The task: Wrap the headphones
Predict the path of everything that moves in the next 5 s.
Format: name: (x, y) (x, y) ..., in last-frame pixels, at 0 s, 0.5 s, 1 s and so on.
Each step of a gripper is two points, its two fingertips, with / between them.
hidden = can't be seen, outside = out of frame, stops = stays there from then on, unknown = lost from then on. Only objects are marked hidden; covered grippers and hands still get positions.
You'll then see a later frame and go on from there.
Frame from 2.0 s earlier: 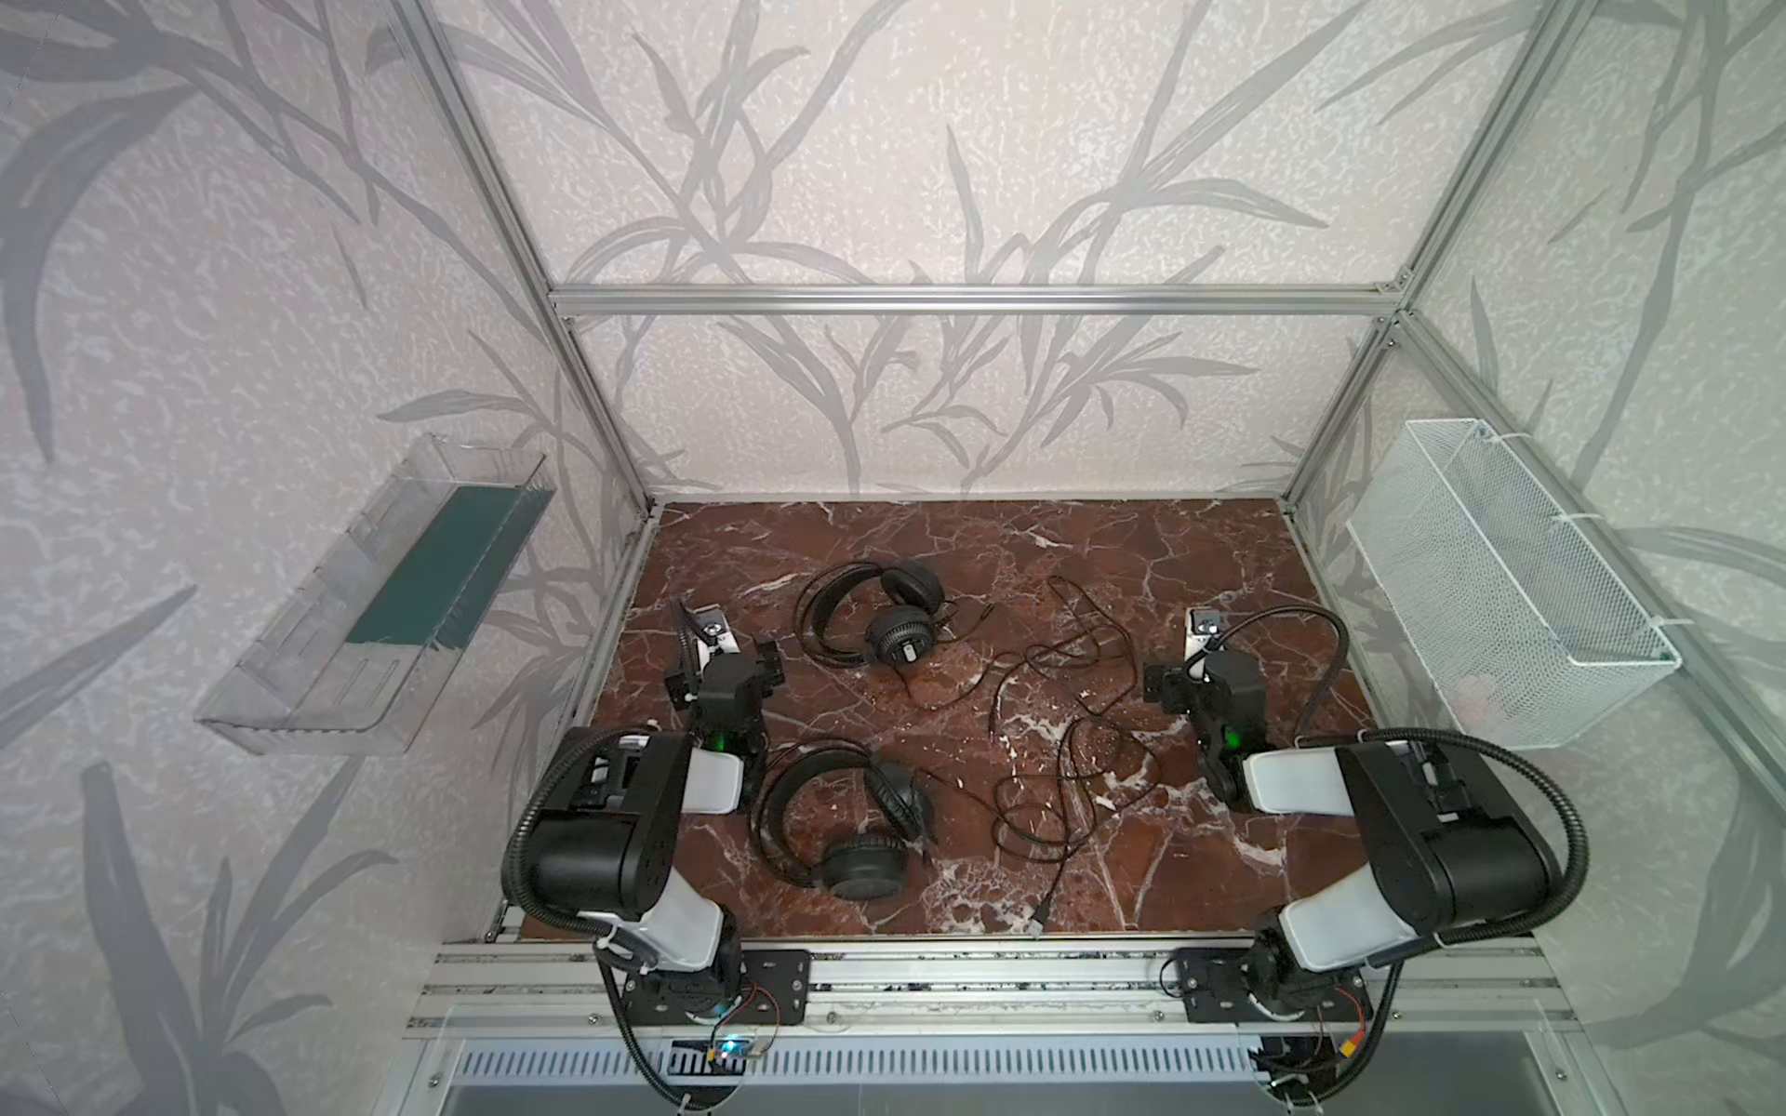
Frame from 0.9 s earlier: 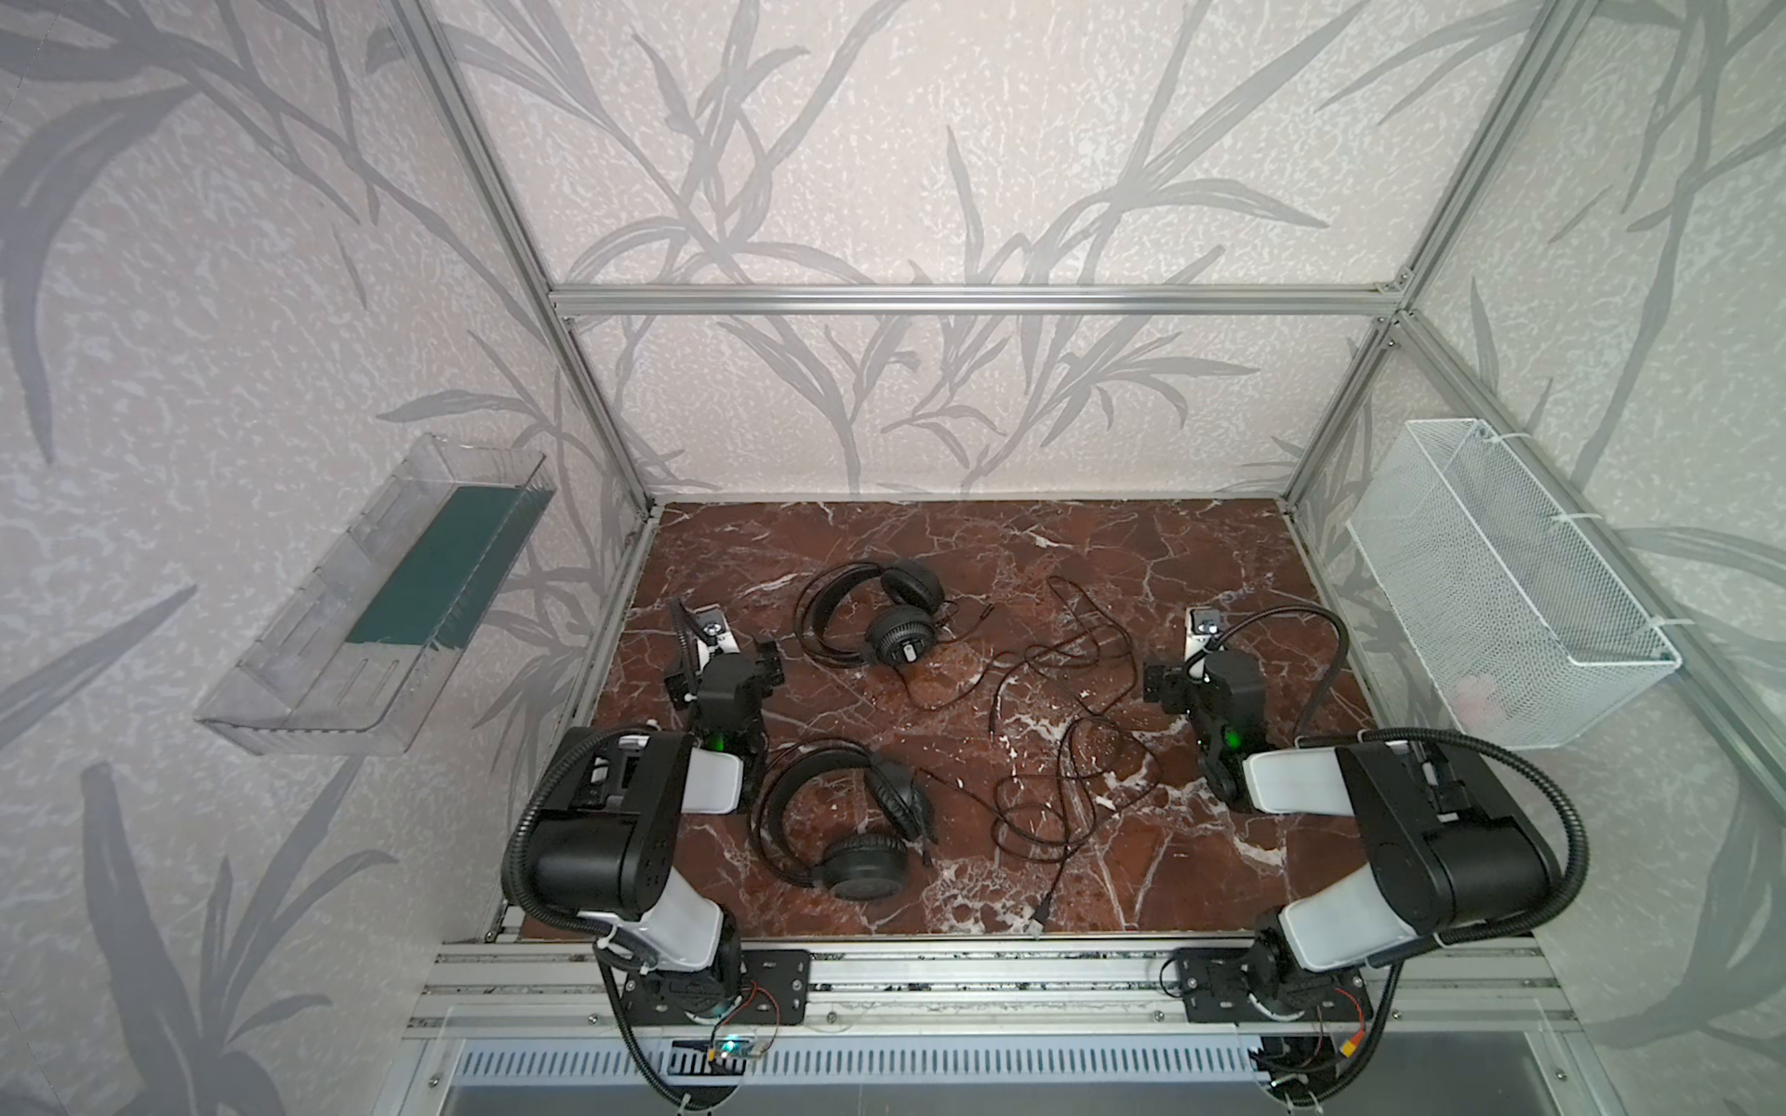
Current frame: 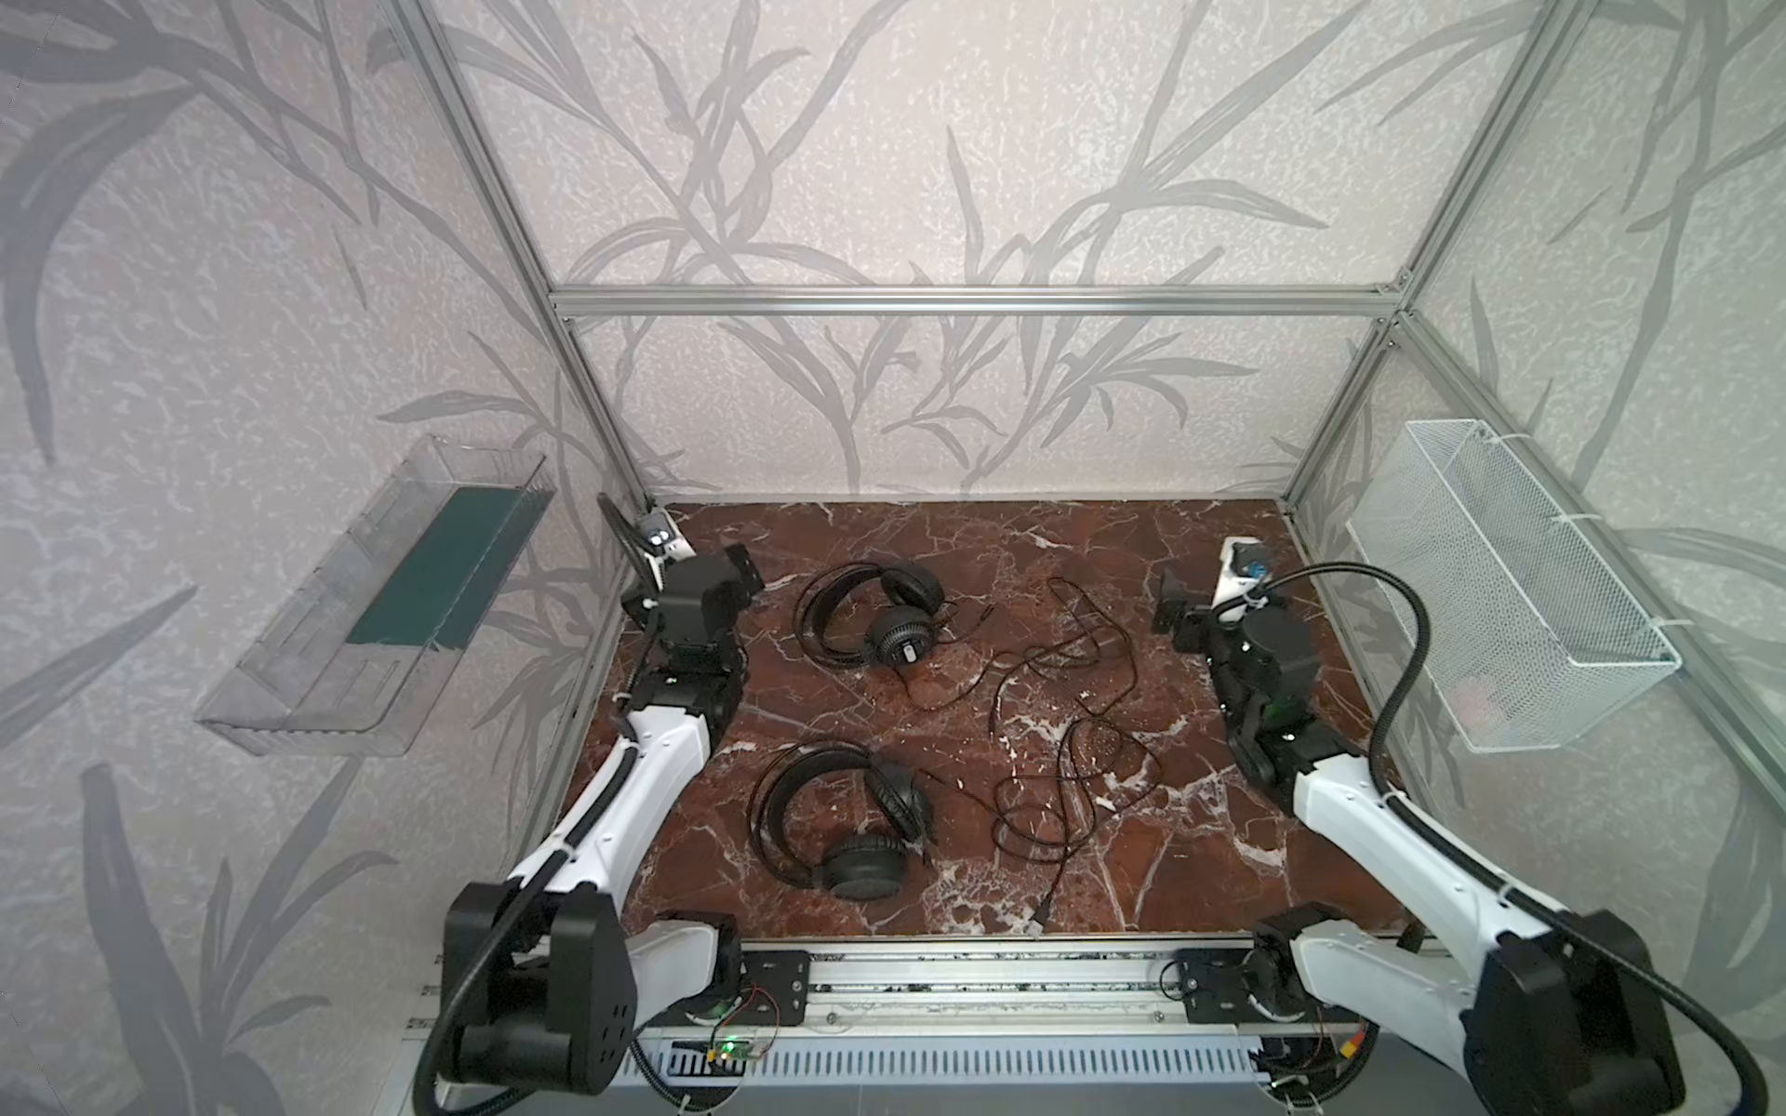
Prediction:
black headset with boom microphone: (874, 614) (874, 614) (874, 614) (874, 614) (874, 614) (874, 614) (876, 614) (885, 614) (894, 565) (899, 531) (903, 505)
left gripper: (700, 564)/(754, 561) (723, 578)/(754, 605) (765, 550)/(781, 585) (820, 559)/(827, 589) (829, 577)/(830, 605) (831, 588)/(820, 617) (829, 596)/(809, 615) (831, 590)/(809, 607) (820, 553)/(812, 574) (813, 538)/(810, 561) (808, 531)/(807, 554)
right gripper: (1155, 617)/(1180, 589) (1150, 608)/(1172, 578) (1089, 644)/(1103, 607) (1059, 663)/(1069, 627) (1050, 671)/(1058, 635) (1044, 679)/(1049, 642) (1044, 681)/(1049, 644) (1044, 681)/(1049, 644) (1055, 667)/(1060, 629) (1059, 647)/(1061, 608) (1060, 626)/(1058, 587)

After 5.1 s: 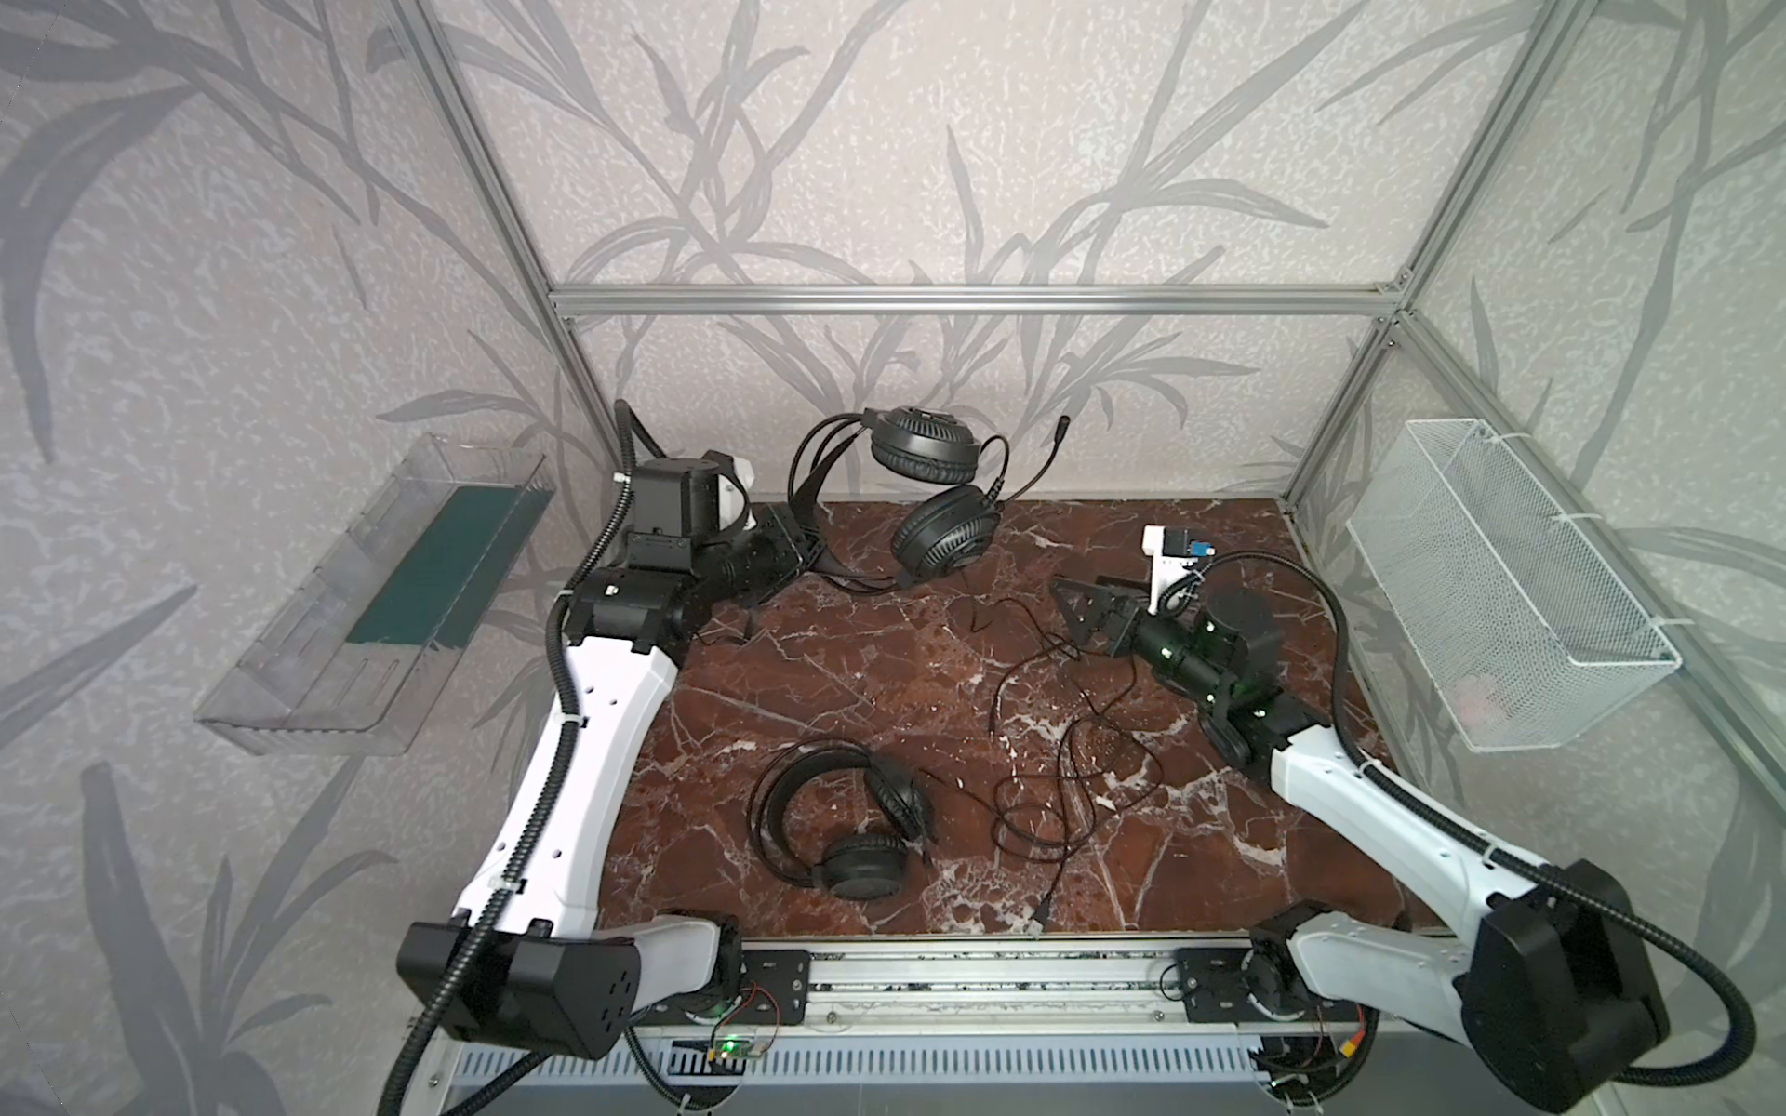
black headset with boom microphone: (904, 499) (903, 501) (902, 502) (899, 502) (894, 505) (868, 518) (840, 538) (861, 606) (876, 666) (877, 680) (899, 694)
black headset cable: (1066, 681) (1065, 682) (1064, 683) (1061, 686) (1055, 692) (1048, 697) (1035, 706) (1040, 722) (1048, 732) stops
left gripper: (807, 530)/(807, 552) (807, 535)/(807, 557) (807, 539)/(807, 562) (804, 541)/(804, 564) (799, 547)/(799, 569) (775, 558)/(776, 581) (756, 578)/(759, 600) (777, 615)/(775, 639) (795, 651)/(785, 674) (798, 674)/(787, 696) (823, 683)/(812, 705)
right gripper: (1061, 622)/(1058, 583) (1021, 642)/(1010, 603) (981, 662)/(962, 623) (946, 684)/(924, 650) (963, 704)/(950, 685) (948, 739)/(938, 725) (918, 790)/(910, 776) (927, 808)/(919, 794) (952, 812)/(943, 798) (977, 798)/(969, 785) (989, 781)/(981, 767)

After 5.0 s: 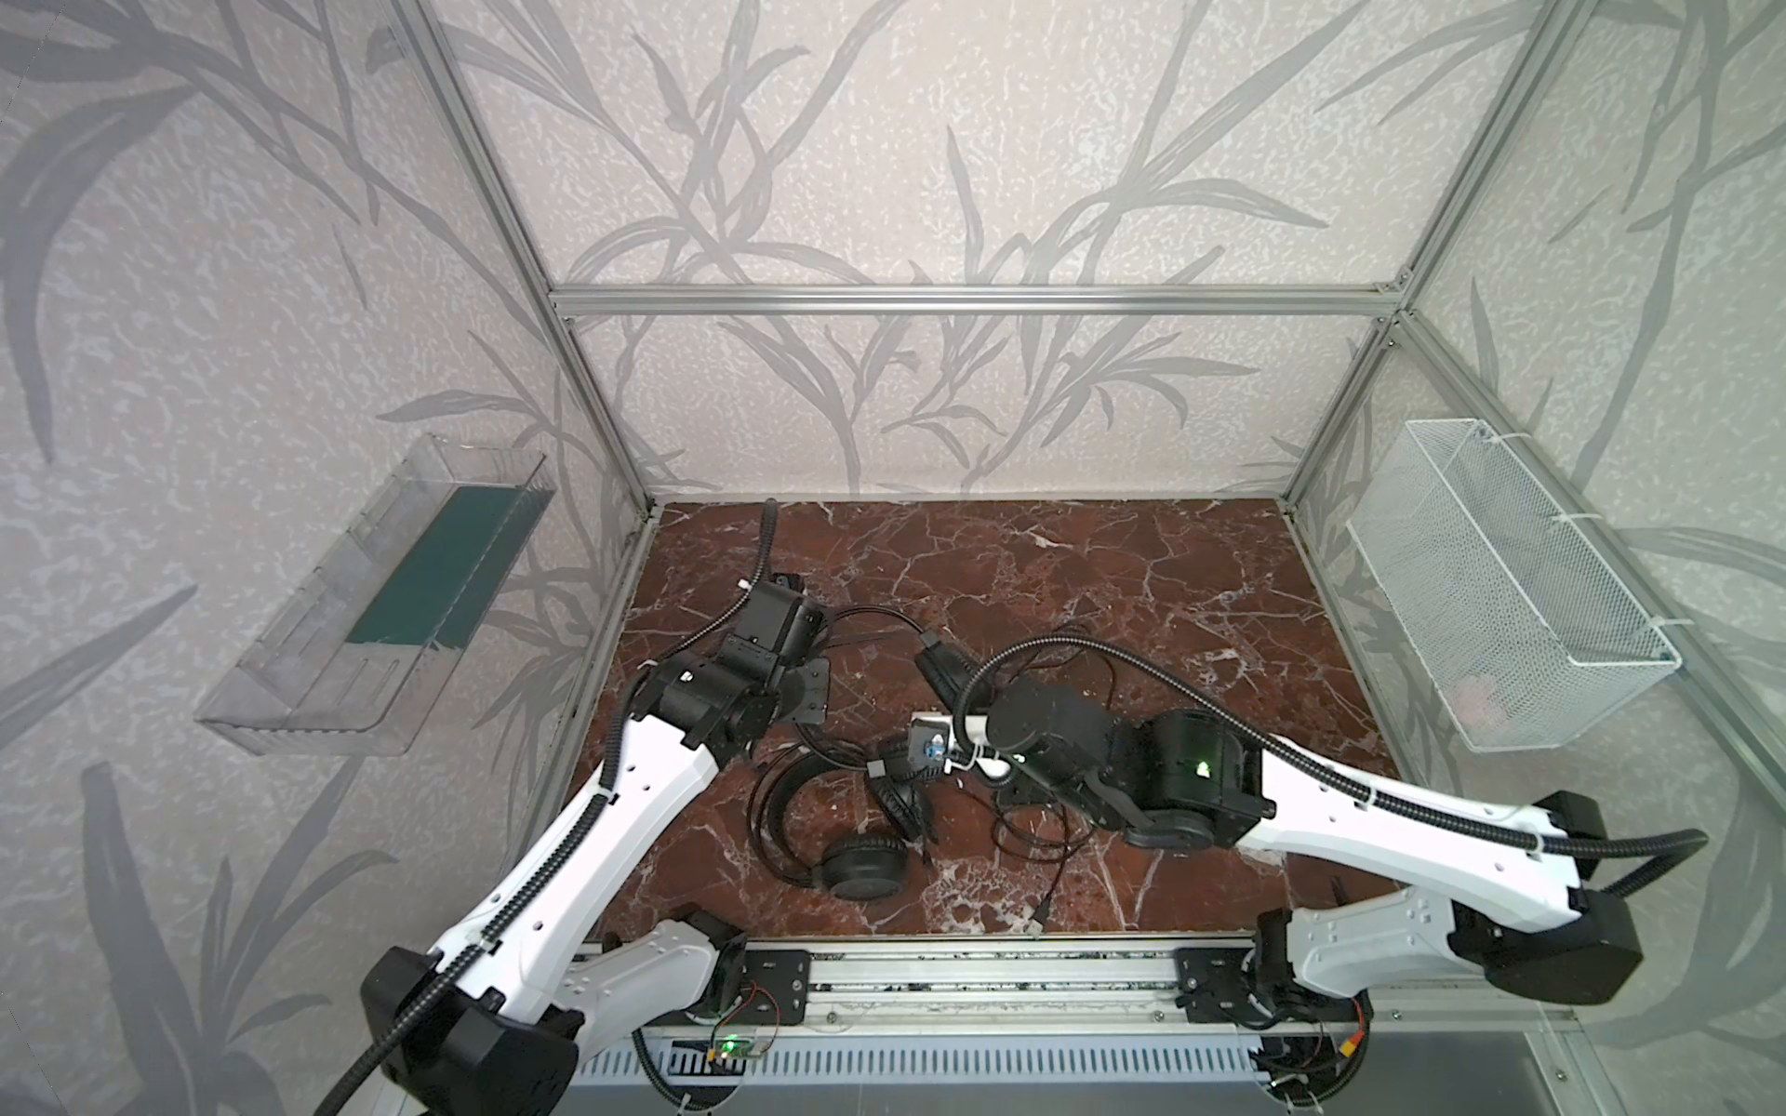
black headset with boom microphone: (899, 695) (901, 676) (875, 691) (857, 657) (822, 608) (803, 589) (790, 569) (787, 550) (789, 550) (769, 543) (796, 540)
black headset cable: (1052, 739) (1055, 734) (1052, 736) (1042, 739) (1028, 733) (1026, 727) (1031, 720) (1033, 717) (1035, 717) (1015, 725) (1016, 733)
left gripper: (823, 684)/(812, 706) (823, 676)/(812, 698) (800, 688)/(791, 711) (784, 677)/(781, 699) (753, 669)/(761, 689) (743, 667)/(756, 685) (735, 657)/(749, 673) (728, 641)/(742, 658) (726, 635)/(740, 654) (711, 629)/(725, 649) (727, 606)/(736, 627)
right gripper: (985, 781)/(977, 767) (1045, 779)/(1037, 765) (1060, 763)/(1051, 749) (996, 816)/(988, 802) (961, 824)/(953, 810) (979, 776)/(971, 762) (1001, 722)/(992, 708) (997, 698)/(986, 684) (1001, 702)/(990, 688) (985, 738)/(976, 724) (1000, 776)/(991, 763)

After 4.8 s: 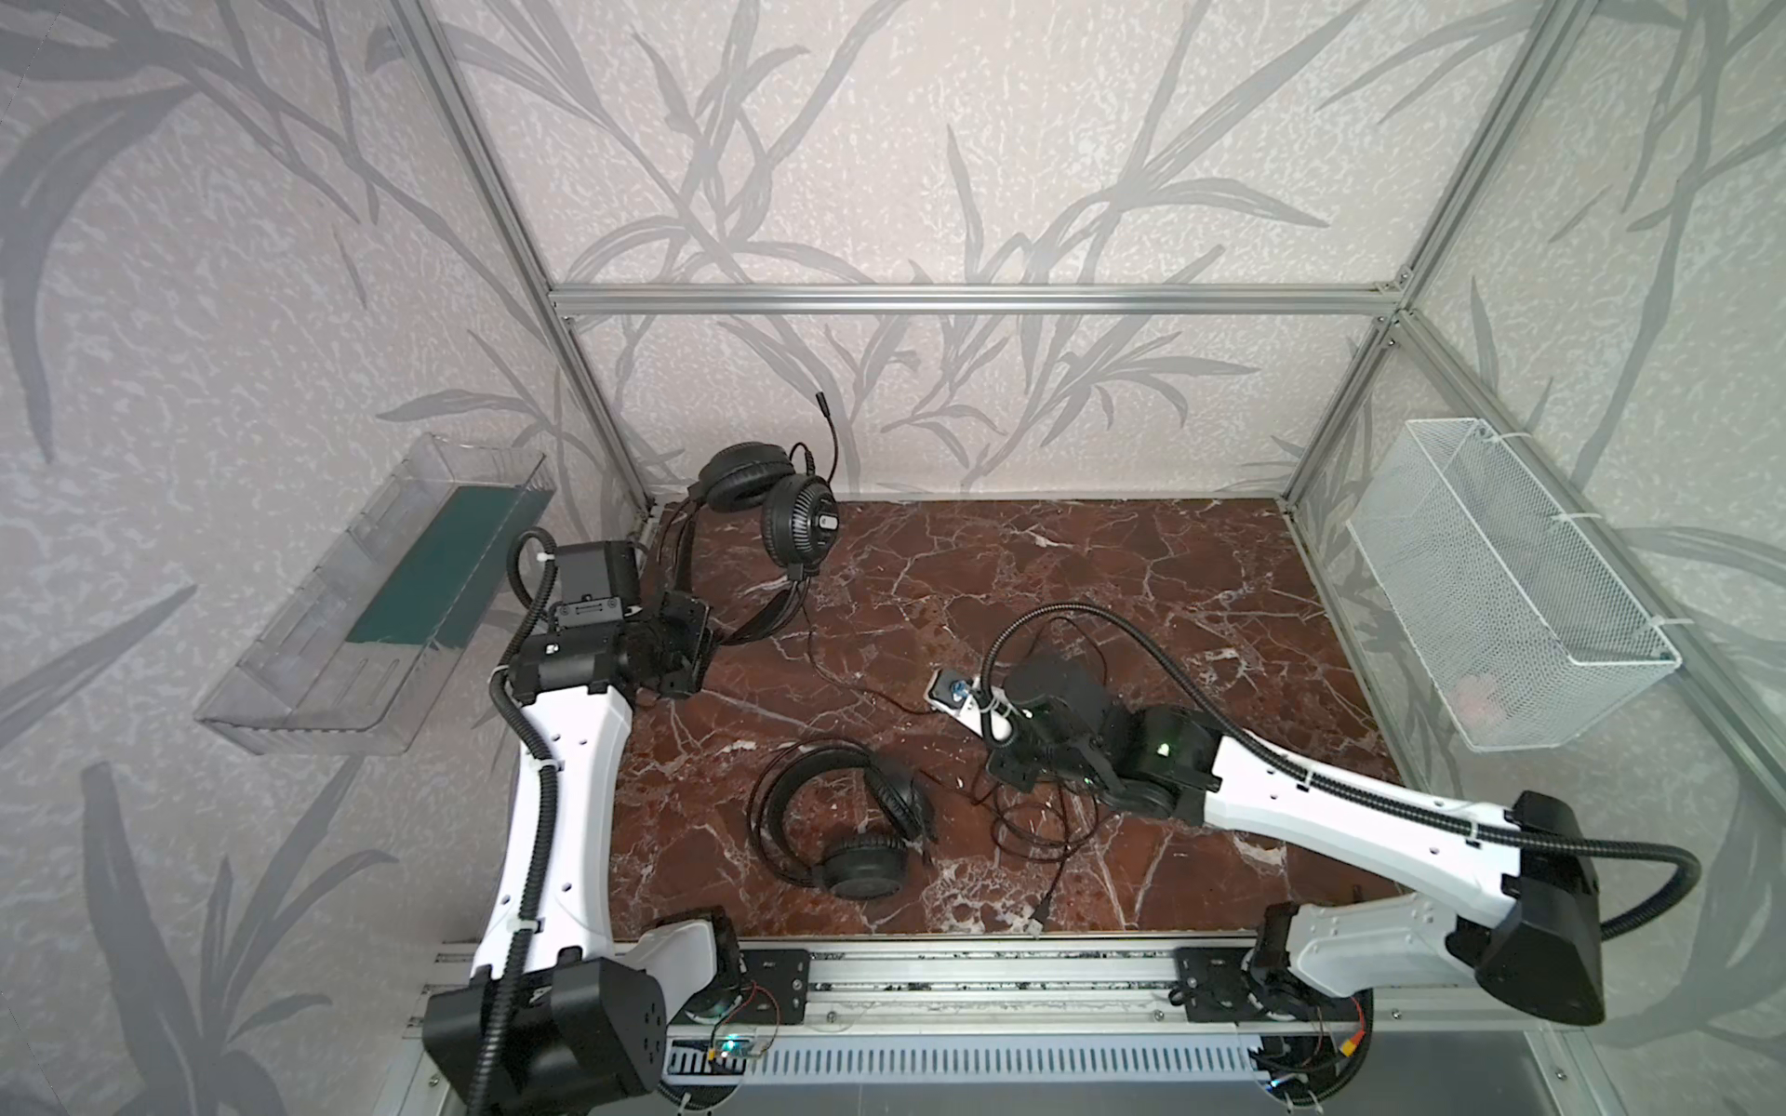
black headset with boom microphone: (759, 538) (838, 541) (886, 630) (922, 709) (938, 721) (938, 677) (901, 616) (879, 597) stops
black headset cable: (1005, 734) (1029, 731) (1049, 739) (1064, 740) (1068, 721) (1069, 711) (1059, 705) (1044, 712) (1036, 721) stops
left gripper: (700, 622)/(714, 642) (757, 588)/(761, 610) (798, 644)/(799, 666) (829, 696)/(829, 718) (839, 699)/(839, 721) (834, 663)/(835, 685) (799, 624)/(802, 646) (782, 618)/(785, 640) stops
right gripper: (996, 767)/(988, 753) (1004, 787)/(995, 773) (1035, 747)/(1026, 733) (1055, 694)/(1047, 680) (1034, 628)/(1026, 614) (1025, 611)/(1019, 595) (1011, 625)/(1006, 608) (982, 677)/(977, 658) (969, 721)/(966, 703) (963, 733)/(958, 716) (963, 735)/(957, 719)

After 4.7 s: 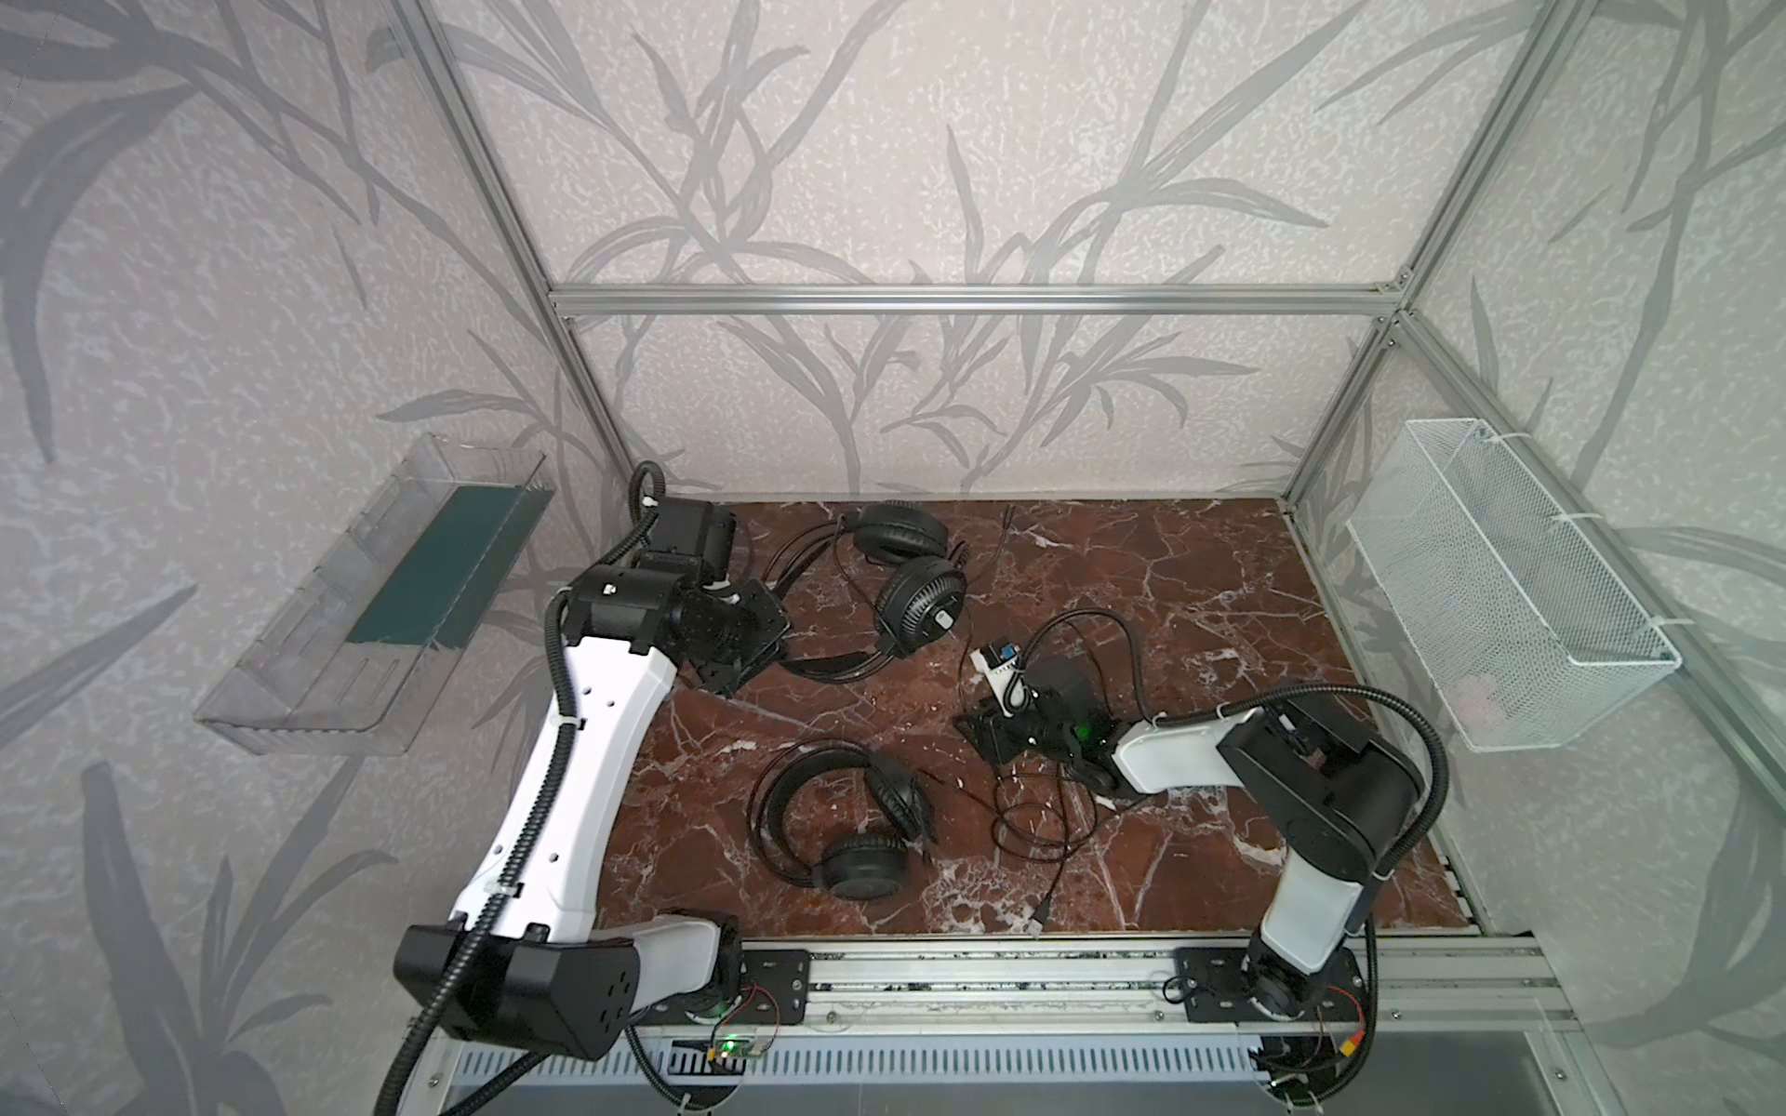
black headset with boom microphone: (871, 589) (871, 585) (871, 580) (868, 578) (860, 580) (848, 605) (865, 625) (897, 657) (913, 688) stops
left gripper: (779, 619)/(781, 642) (777, 617)/(781, 639) (776, 614)/(781, 636) (776, 614)/(781, 636) (770, 611)/(773, 633) (767, 617)/(767, 639) (787, 619)/(784, 642) (817, 642)/(809, 664) (830, 666)/(827, 689) stops
right gripper: (960, 734)/(954, 717) (964, 735)/(959, 720) (968, 737)/(963, 723) (966, 742)/(960, 728) (952, 792)/(943, 778) (985, 857)/(979, 843) (1013, 873)/(1005, 859) (1033, 849)/(1024, 835) (1052, 807)/(1044, 793) (1086, 776)/(1077, 762) (1111, 790)/(1102, 776)

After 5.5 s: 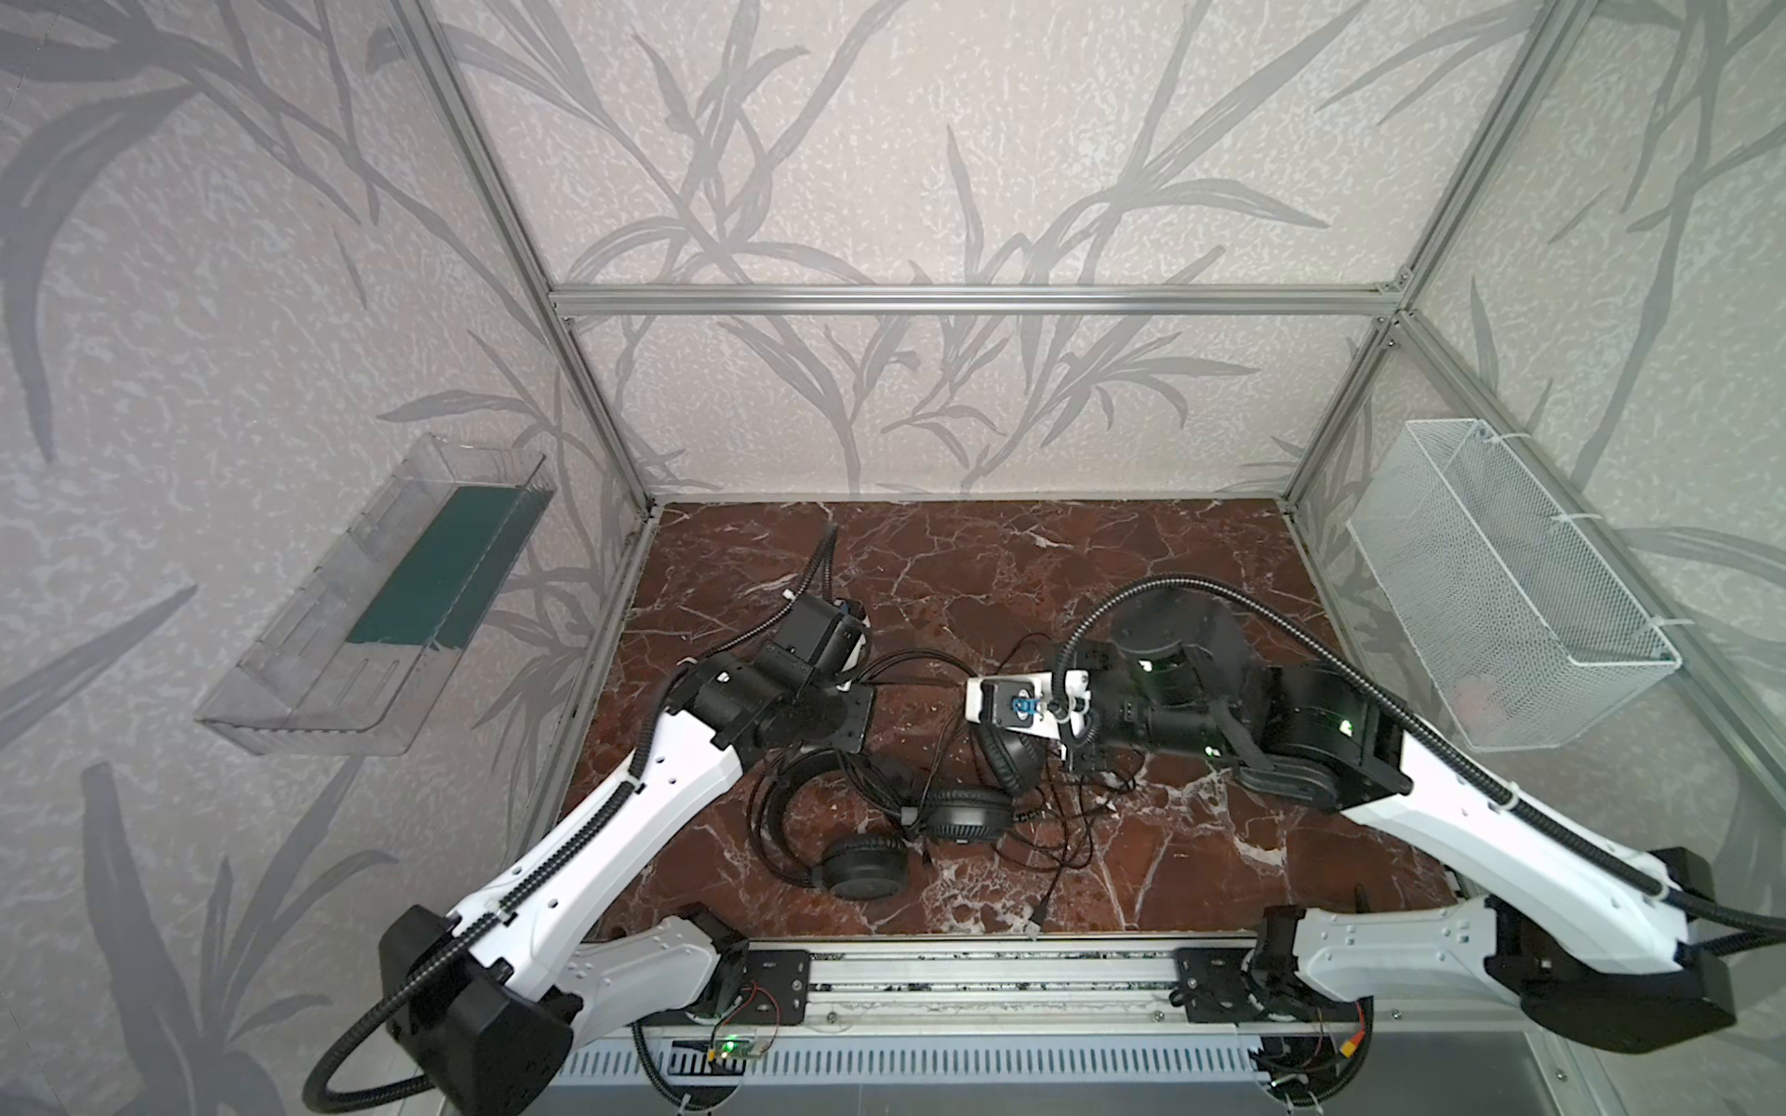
black headset with boom microphone: (954, 748) (963, 739) (967, 728) (964, 714) (956, 693) (947, 669) (943, 642) (918, 597) (882, 552) (865, 536) (865, 533)
black headset cable: (1041, 767) (1043, 743) (1044, 726) (1044, 721) (1040, 716) (1036, 710) (1032, 703) (1024, 694) (1013, 686) (986, 689) (966, 692)
left gripper: (868, 706)/(860, 728) (873, 701)/(865, 723) (873, 694)/(865, 716) (864, 685)/(858, 708) (851, 670)/(848, 692) (837, 653)/(837, 675) (827, 632)/(830, 654) (809, 610)/(813, 632) (784, 591)/(790, 614) (770, 586)/(779, 608) (770, 586)/(779, 608)
right gripper: (1083, 770)/(1074, 756) (1058, 699)/(1050, 685) (1040, 651)/(1032, 637) (1032, 639)/(1023, 625) (1034, 629)/(1027, 615) (1039, 621)/(1033, 607) (1048, 621)/(1042, 607) (1046, 665)/(1041, 650) (1038, 711)/(1035, 695) (1038, 705)/(1032, 676) (1038, 692)/(1027, 656)

